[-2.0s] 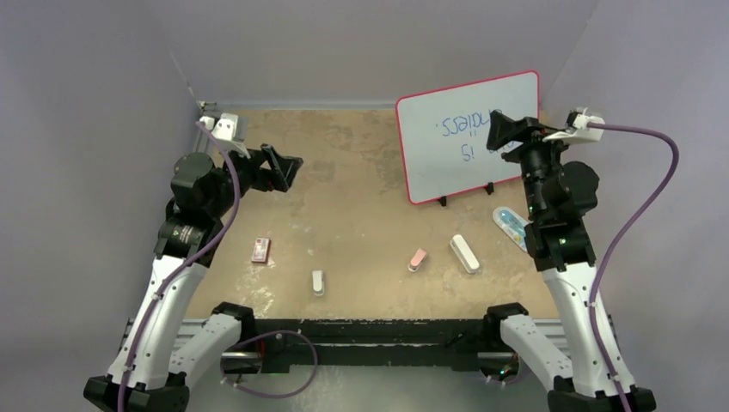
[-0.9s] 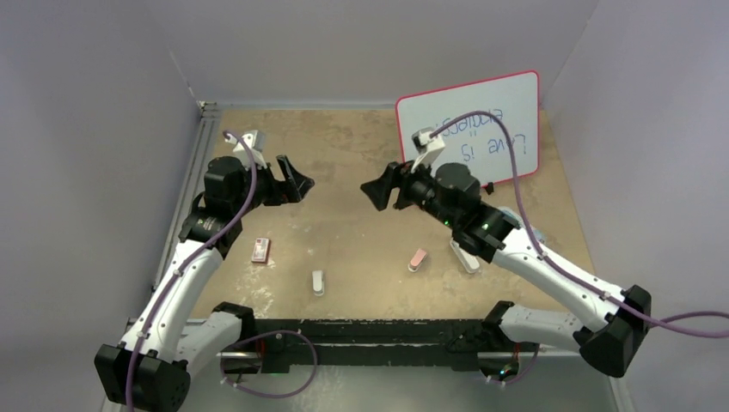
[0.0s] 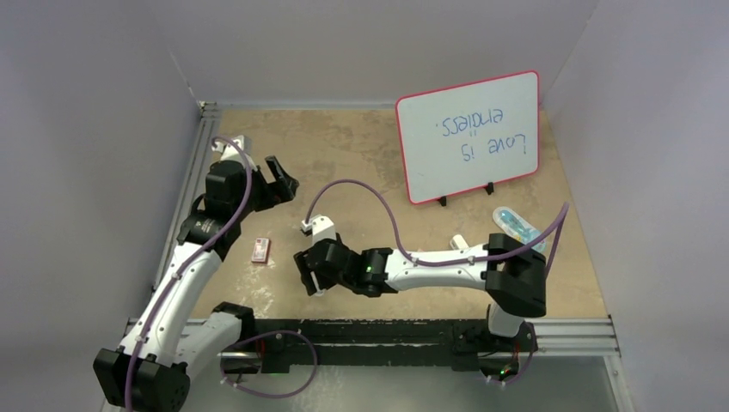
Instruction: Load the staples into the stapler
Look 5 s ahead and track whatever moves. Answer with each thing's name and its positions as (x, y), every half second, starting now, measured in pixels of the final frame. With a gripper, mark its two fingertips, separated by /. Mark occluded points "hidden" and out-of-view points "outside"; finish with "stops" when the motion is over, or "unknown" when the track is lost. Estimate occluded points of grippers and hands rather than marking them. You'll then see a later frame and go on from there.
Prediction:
red and white staple box sleeve: (261, 249) (261, 249) (261, 249) (274, 240) (302, 229) (319, 224) (321, 224) (322, 226) (326, 229) stops
robot's left gripper: (268, 191)/(297, 182) (258, 230)/(285, 212) (247, 258)/(271, 234) (262, 250)/(280, 235) (298, 229)/(309, 225) (306, 234)/(329, 228) (318, 261)/(327, 254) (320, 252)/(324, 249) (319, 244)/(322, 242) (306, 236)/(308, 234) (308, 238)/(312, 234)
robot's right gripper: (304, 277)/(325, 264) (303, 276)/(323, 265) (312, 246)/(333, 239) (319, 245)/(339, 238) (334, 232)/(354, 227) (348, 213)/(362, 213) (321, 204)/(327, 204) (320, 207)/(324, 207) (336, 218)/(339, 218) (349, 226)/(352, 226) (320, 191)/(332, 182)

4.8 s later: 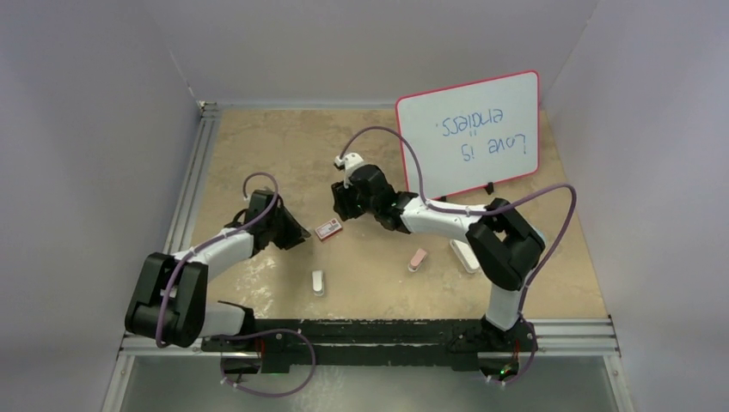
robot's left gripper: (304, 237)/(309, 234) (313, 239)/(317, 236) (314, 234)/(317, 232) (313, 230)/(316, 228) (313, 227)/(321, 220) (318, 234)/(323, 229) stops
robot's right gripper: (335, 208)/(346, 201) (322, 202)/(331, 194) (333, 217)/(341, 209) (340, 221)/(353, 207) (337, 244)/(342, 223) (332, 244)/(334, 231) (332, 243)/(333, 232) (328, 243)/(330, 231) (335, 247)/(337, 228) (347, 248)/(348, 229) (343, 244)/(343, 231)

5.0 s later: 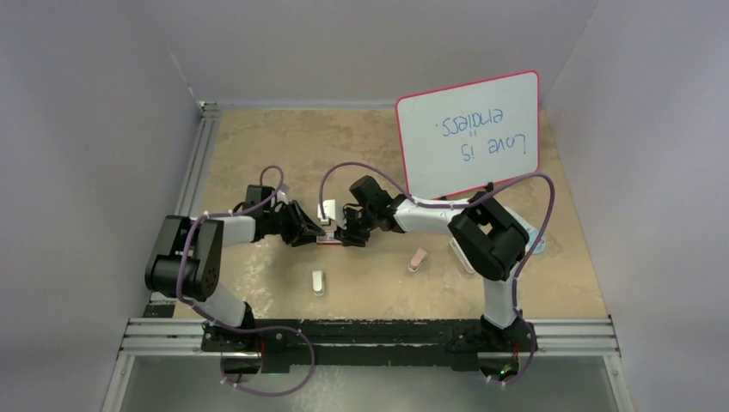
red and white staple box sleeve: (329, 237) (329, 237) (328, 237) (324, 235) (318, 235) (317, 236) (317, 236) (317, 235) (317, 231) stops
robot's left gripper: (319, 237)/(324, 232) (320, 235)/(322, 234) (320, 232)/(321, 232) (314, 231)/(315, 230) (307, 234)/(309, 233) (294, 234)/(305, 226) (309, 250)/(320, 240) (319, 246)/(327, 239) (317, 233)/(323, 228) (316, 232)/(322, 225) (307, 228)/(318, 217)
robot's right gripper: (344, 244)/(343, 232) (344, 243)/(344, 233) (346, 242)/(345, 232) (349, 240)/(349, 231) (352, 240)/(352, 228) (356, 238)/(358, 221) (343, 206)/(354, 194) (337, 219)/(350, 207) (338, 235)/(345, 217) (339, 240)/(343, 227) (339, 239)/(342, 229)

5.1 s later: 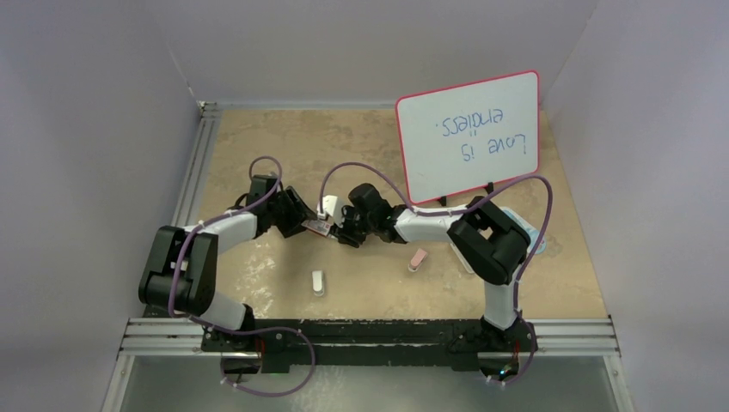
inner tray of staples: (339, 234) (341, 234) (340, 234) (340, 234) (339, 233) (339, 233) (338, 232) (338, 231) (340, 224) (343, 216) (343, 214)
robot's left gripper: (305, 227)/(316, 217) (308, 223)/(315, 219) (310, 228)/(311, 228) (304, 227)/(305, 226) (288, 230)/(297, 223) (288, 230)/(299, 221) (293, 234)/(303, 226) (286, 236)/(302, 225) (286, 238)/(302, 226) (284, 235)/(301, 224) (274, 216)/(291, 204)
robot's right gripper: (339, 240)/(342, 230) (339, 241)/(341, 231) (339, 241)/(341, 231) (341, 240)/(342, 230) (342, 239)/(347, 222) (337, 207)/(348, 200) (341, 239)/(360, 234) (342, 240)/(355, 237) (346, 223)/(356, 220) (334, 224)/(354, 217) (310, 292)/(333, 279)

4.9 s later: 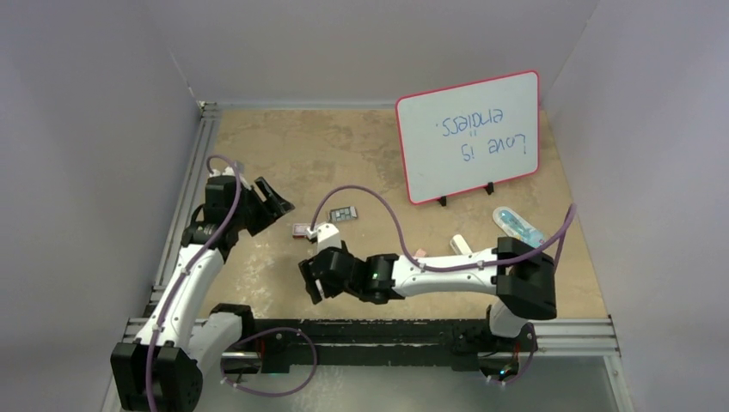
small white stapler: (318, 282) hidden hidden hidden hidden (343, 244) (343, 243) (342, 242) (341, 244) stops
robot's left gripper: (275, 218)/(292, 206) (272, 216)/(289, 205) (272, 217)/(289, 206) (296, 239)/(311, 227) (326, 251)/(335, 245) (333, 252)/(338, 248) (334, 252)/(340, 247) (330, 253)/(339, 246) (334, 249)/(337, 247) stops
robot's right gripper: (309, 286)/(331, 273) (314, 294)/(330, 284) (322, 285)/(328, 281) (338, 253)/(344, 252) stops

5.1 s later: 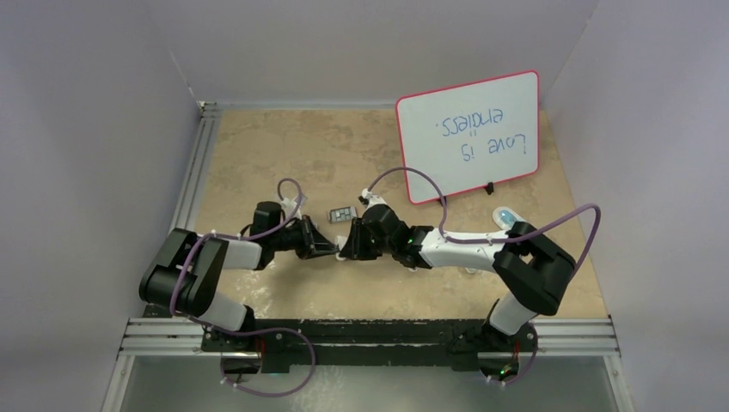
small white stapler: (342, 248) (341, 254) (343, 249) (343, 248) (344, 247) (343, 246) (338, 245) (326, 243) (321, 244) stops
robot's left gripper: (337, 250)/(338, 249) (337, 256)/(338, 255) (338, 256)/(339, 256) (338, 256)/(339, 256) (334, 257)/(338, 256) (318, 244)/(323, 241) (301, 206)/(310, 202) (289, 208)/(299, 205) (285, 207)/(297, 202) (318, 206)/(330, 207) (344, 212)/(354, 213)
robot's right gripper: (342, 252)/(347, 251) (347, 243)/(352, 244) (344, 228)/(348, 228) (336, 230)/(349, 229) (339, 234)/(355, 233) (335, 246)/(353, 243) (334, 250)/(343, 249) (320, 247)/(328, 246) (314, 246)/(331, 243) (378, 224)/(403, 230) (404, 257)/(425, 264)

